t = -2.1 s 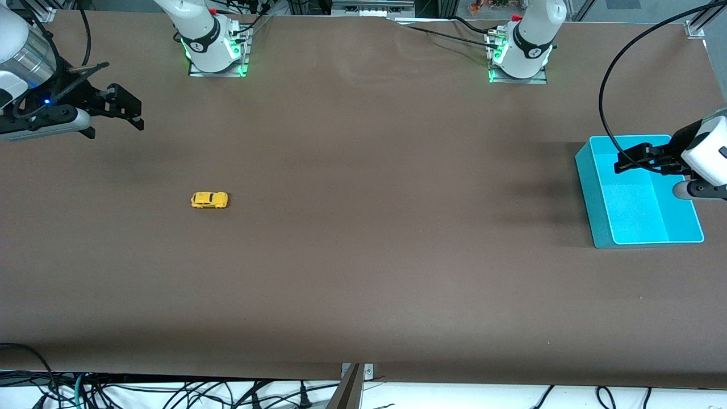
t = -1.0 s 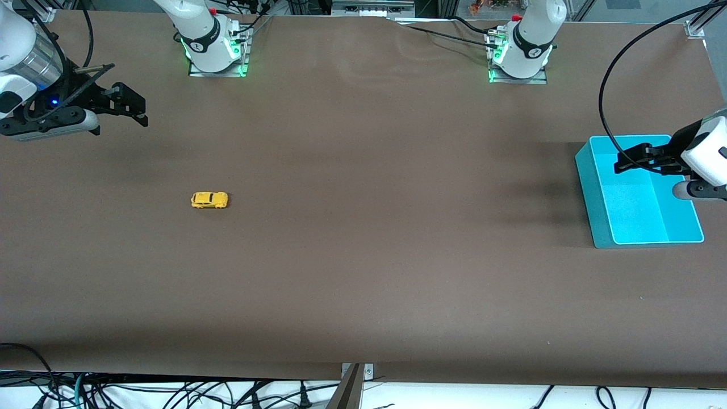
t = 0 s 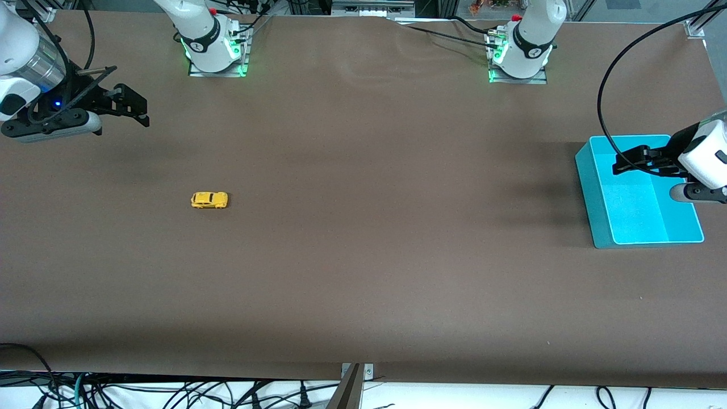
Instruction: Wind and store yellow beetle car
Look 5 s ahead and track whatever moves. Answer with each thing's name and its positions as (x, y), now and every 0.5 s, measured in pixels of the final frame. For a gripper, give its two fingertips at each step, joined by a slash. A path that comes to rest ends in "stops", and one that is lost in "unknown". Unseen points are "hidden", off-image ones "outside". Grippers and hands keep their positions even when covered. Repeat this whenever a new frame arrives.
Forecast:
yellow beetle toy car: (210, 200) (210, 200) (210, 200) (210, 200) (210, 200) (210, 200) (210, 200) (210, 200) (219, 201) (246, 202) (262, 201)
robot's right gripper: (102, 131)/(145, 123) (102, 131)/(145, 123) (103, 131)/(146, 123) (129, 155)/(168, 145) (162, 183)/(193, 166) (184, 196)/(201, 169) (207, 211)/(214, 184) (210, 210)/(214, 189) (216, 208)/(218, 195) (251, 209)/(252, 195) (265, 209)/(266, 196)

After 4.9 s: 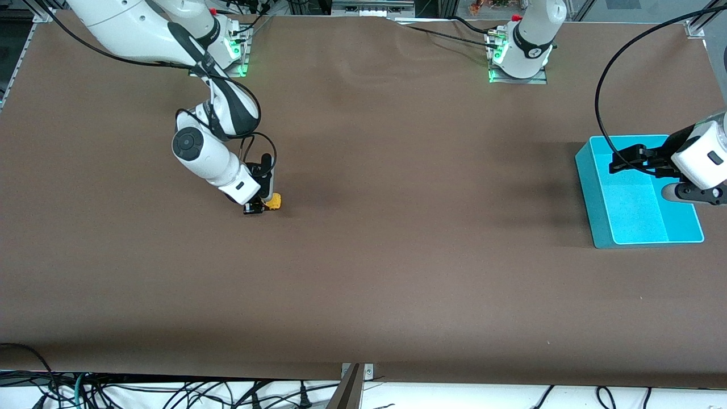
yellow beetle toy car: (262, 201) (261, 201) (252, 201) (218, 203) (185, 206) (182, 205) (193, 203) (247, 197) (353, 190) (450, 183) (506, 180)
robot's left gripper: (612, 168)/(655, 173) (609, 168)/(650, 178) (605, 163)/(645, 174) (605, 156)/(642, 178) (610, 151)/(638, 184) (612, 149)/(634, 186) (602, 149)/(620, 187) (597, 151)/(613, 189) (592, 154)/(606, 191) (579, 157)/(591, 192) (558, 153)/(566, 185)
robot's right gripper: (265, 209)/(266, 196) (265, 208)/(266, 196) (254, 209)/(255, 196) (221, 211)/(221, 198) (185, 213)/(186, 200) (184, 213)/(185, 200) (189, 214)/(189, 195) (182, 222)/(181, 192) (146, 230)/(149, 197) (109, 222)/(122, 186) (73, 187)/(107, 154)

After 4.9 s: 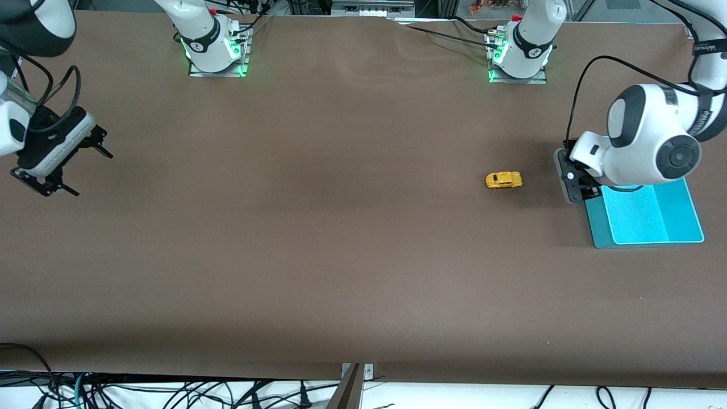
yellow beetle toy car: (503, 180) (520, 180) (520, 180) (520, 180) (520, 178) (530, 174) (554, 172) (579, 170) (597, 173) (610, 180) (624, 187)
robot's left gripper: (561, 155)/(570, 187) (537, 148)/(543, 179) (523, 153)/(528, 181) (517, 157)/(523, 185) (514, 159)/(519, 186) (514, 167)/(517, 181) (523, 166)/(525, 180) (559, 162)/(562, 178) (626, 156)/(629, 172) (639, 164)/(642, 179) (622, 182)/(624, 196)
robot's right gripper: (76, 192)/(107, 158) (58, 155)/(103, 133) (58, 134)/(105, 127) (61, 127)/(107, 123) (60, 124)/(106, 122) (52, 121)/(98, 119) (44, 119)/(91, 119) stops

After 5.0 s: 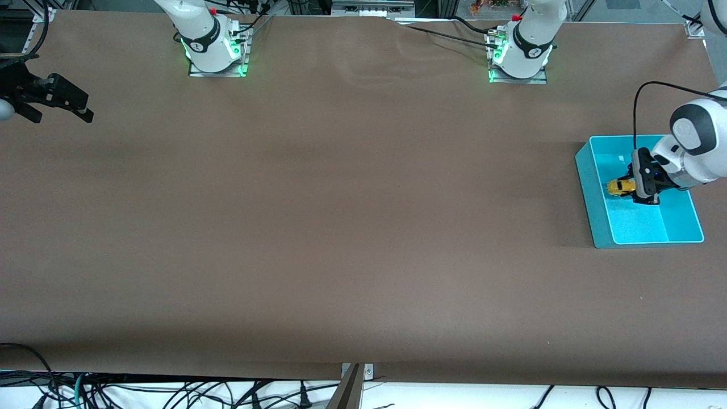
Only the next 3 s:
robot's left gripper: (622, 182)/(624, 196) (611, 189)/(614, 202) (616, 184)/(620, 212) (622, 177)/(628, 209) (609, 180)/(624, 216) (586, 183)/(609, 221) (603, 191)/(642, 225)
robot's right gripper: (42, 119)/(89, 118) (44, 121)/(91, 120) (40, 121)/(86, 121) (39, 121)/(86, 121) (41, 121)/(88, 121) (49, 122)/(97, 120) (58, 123)/(106, 119)

